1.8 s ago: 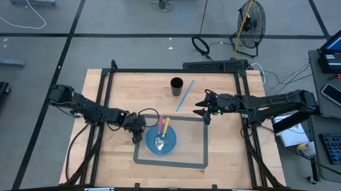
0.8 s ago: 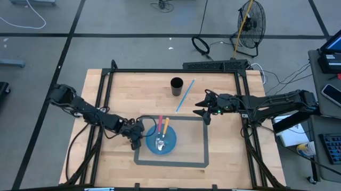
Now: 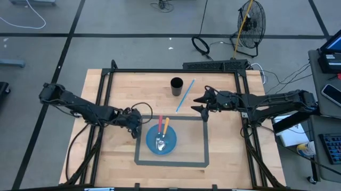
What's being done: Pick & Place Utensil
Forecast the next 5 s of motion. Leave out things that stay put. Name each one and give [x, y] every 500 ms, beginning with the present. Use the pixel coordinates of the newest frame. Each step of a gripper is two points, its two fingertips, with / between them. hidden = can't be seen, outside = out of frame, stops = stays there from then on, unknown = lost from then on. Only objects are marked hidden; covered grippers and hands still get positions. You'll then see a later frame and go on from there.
black cup: [176, 86] [176, 86] [176, 86] [176, 86] [177, 87] [178, 87] [179, 85] [179, 85] [181, 85] [184, 99] [186, 115]
robot's left gripper: [141, 125]/[141, 125] [142, 113]/[143, 114] [139, 107]/[139, 109] [139, 106]/[139, 107] stops
robot's right gripper: [191, 106]/[194, 100] [183, 93]/[185, 87] [178, 90]/[178, 84] [177, 92]/[177, 86] [177, 90]/[177, 84] [177, 91]/[177, 86] [177, 89]/[177, 88] [178, 89]/[178, 89] [181, 88]/[181, 88] [184, 100]/[184, 100] [186, 117]/[186, 117]

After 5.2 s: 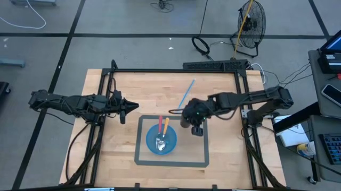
black cup: [186, 120] [187, 132] [188, 134] [188, 136] [187, 139] [186, 140] [185, 140] [185, 139] [188, 134] stops
robot's right gripper: [186, 121]/[186, 121] [186, 133]/[186, 133] [187, 135]/[187, 135] [187, 137]/[187, 137] [186, 141]/[187, 139] [186, 141]/[186, 138] [186, 143]/[186, 141] [186, 143]/[186, 143] [190, 136]/[190, 136] stops

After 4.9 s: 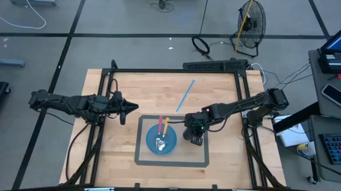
robot's right gripper: [191, 135]/[191, 135] [191, 136]/[191, 133] [188, 138]/[189, 134] [187, 138]/[187, 135] [188, 137]/[188, 133] [186, 130]/[186, 126] [187, 96]/[189, 93] [176, 78]/[177, 75] [169, 49]/[171, 47] [170, 64]/[172, 63] [183, 82]/[183, 79]

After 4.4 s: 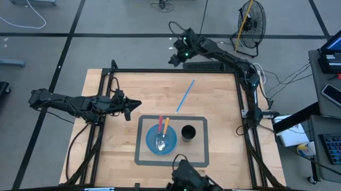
blue straw: [185, 95] [185, 95] [185, 95] [185, 95] [185, 95] [185, 95] [185, 95] [185, 95] [190, 100] [196, 105] [197, 105]
robot's left gripper: [141, 102]/[141, 103] [141, 104]/[142, 105] [141, 103]/[142, 105] [141, 102]/[141, 103] [141, 102]/[141, 103] [141, 103]/[142, 104] [145, 105]/[146, 106] [145, 106]/[146, 107] stops
robot's right gripper: [169, 61]/[170, 60] [182, 78]/[183, 75] [185, 95]/[184, 92] [185, 102]/[183, 97] [183, 104]/[181, 99] [183, 108]/[181, 103] [182, 106]/[180, 102] [179, 108]/[177, 104] [181, 110]/[179, 106] [182, 109]/[182, 108] [182, 109]/[182, 109]

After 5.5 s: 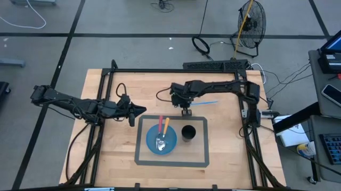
blue straw: [200, 103] [196, 100] [192, 97] [189, 97] [189, 111] [191, 120] [191, 122] stops
robot's left gripper: [146, 108]/[146, 109] [146, 108]/[146, 109] [146, 106]/[146, 107] [146, 104]/[147, 105] [146, 104]/[147, 105] [146, 104]/[147, 105] [146, 103]/[147, 104] [146, 100]/[147, 102] stops
robot's right gripper: [181, 105]/[181, 105] [180, 88]/[180, 88] [186, 72]/[186, 72] [185, 86]/[185, 86] [188, 100]/[188, 100] [196, 107]/[196, 107] [197, 110]/[197, 110] [197, 112]/[197, 112] [192, 114]/[192, 114] [192, 116]/[192, 114] [195, 115]/[194, 110]

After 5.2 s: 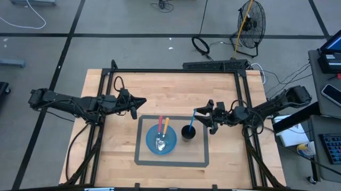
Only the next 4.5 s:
robot's left gripper: [146, 99]/[147, 100] [146, 99]/[147, 100] [147, 100]/[148, 101] [148, 109]/[148, 111] [148, 108]/[148, 110] [145, 107]/[144, 109] [135, 111]/[135, 113] [128, 114]/[128, 116] [128, 113]/[127, 114] [133, 113]/[133, 115]
robot's right gripper: [195, 115]/[194, 109] [205, 109]/[203, 101] [214, 105]/[211, 96] [217, 113]/[216, 103] [215, 117]/[213, 109] [215, 116]/[213, 107] [216, 114]/[214, 106] [216, 112]/[214, 104] [216, 110]/[214, 103] [213, 113]/[213, 107]

